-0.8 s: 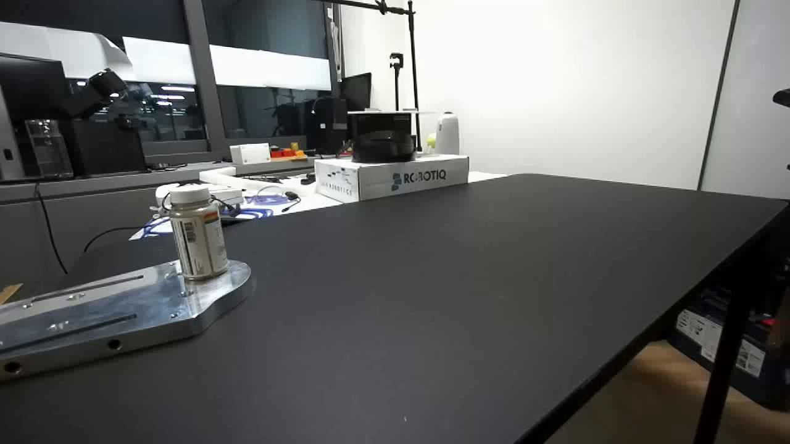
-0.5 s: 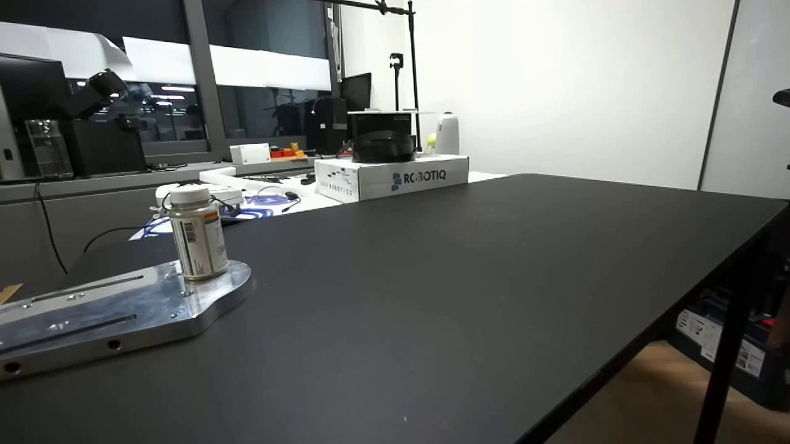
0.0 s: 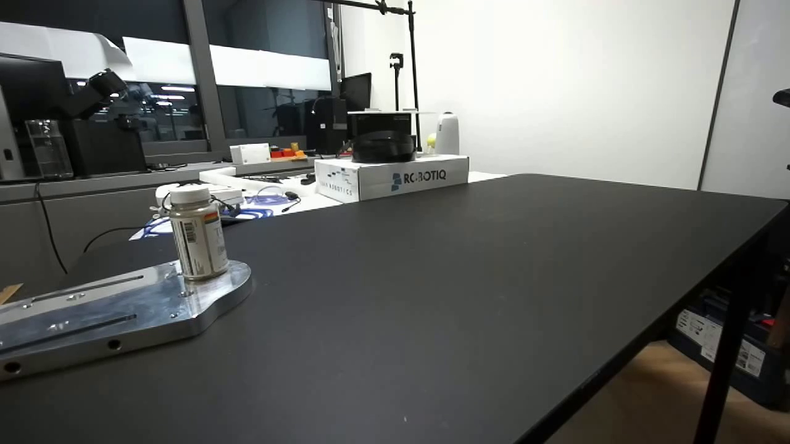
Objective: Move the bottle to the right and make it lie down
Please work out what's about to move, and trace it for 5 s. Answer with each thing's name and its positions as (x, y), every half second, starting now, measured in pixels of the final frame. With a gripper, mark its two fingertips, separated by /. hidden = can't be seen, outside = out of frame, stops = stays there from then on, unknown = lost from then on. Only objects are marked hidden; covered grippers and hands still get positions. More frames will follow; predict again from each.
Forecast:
gripper: outside outside outside outside outside (302, 49)/(248, 26) (276, 65)/(217, 48) (282, 84)/(232, 78) (250, 141)/(198, 148) (211, 172)/(152, 188) (206, 179)/(150, 197)

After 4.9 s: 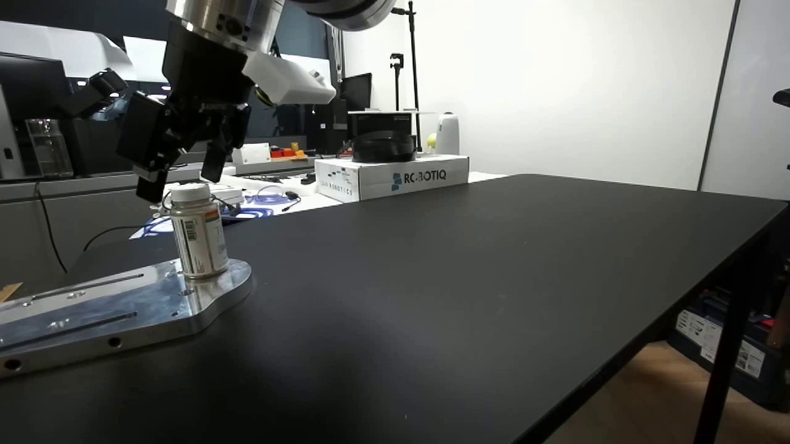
bottle with white cap: (199, 233) (199, 233) (202, 233) (211, 229) (311, 182) (412, 171) (487, 199) (533, 225) (531, 236) (514, 239) (504, 241)
gripper: (206, 179)/(150, 197) (208, 188)/(153, 209) (215, 202)/(170, 223) (214, 213)/(185, 226) (308, 162)/(291, 173) (410, 157)/(396, 164) (497, 198)/(482, 204) (527, 220)/(510, 225) (526, 235)/(508, 241) (512, 228)/(490, 233) (483, 164)/(449, 162)

